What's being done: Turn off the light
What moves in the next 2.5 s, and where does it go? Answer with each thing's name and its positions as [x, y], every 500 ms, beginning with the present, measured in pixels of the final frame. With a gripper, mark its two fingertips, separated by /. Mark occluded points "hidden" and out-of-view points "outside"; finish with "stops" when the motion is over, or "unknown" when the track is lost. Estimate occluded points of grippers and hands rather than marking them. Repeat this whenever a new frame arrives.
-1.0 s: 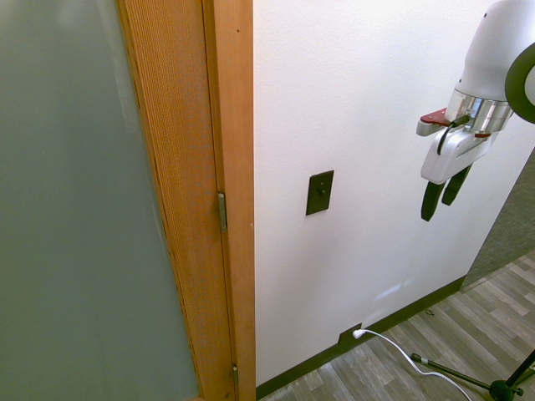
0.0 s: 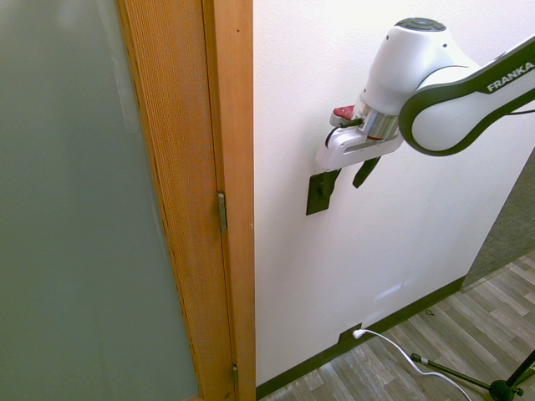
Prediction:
robot gripper with black fingers: [326, 197]/[356, 187] [313, 201]/[343, 192] [314, 202]/[340, 196] [318, 197]/[331, 195] [320, 196]/[326, 195] [321, 200]/[327, 199]

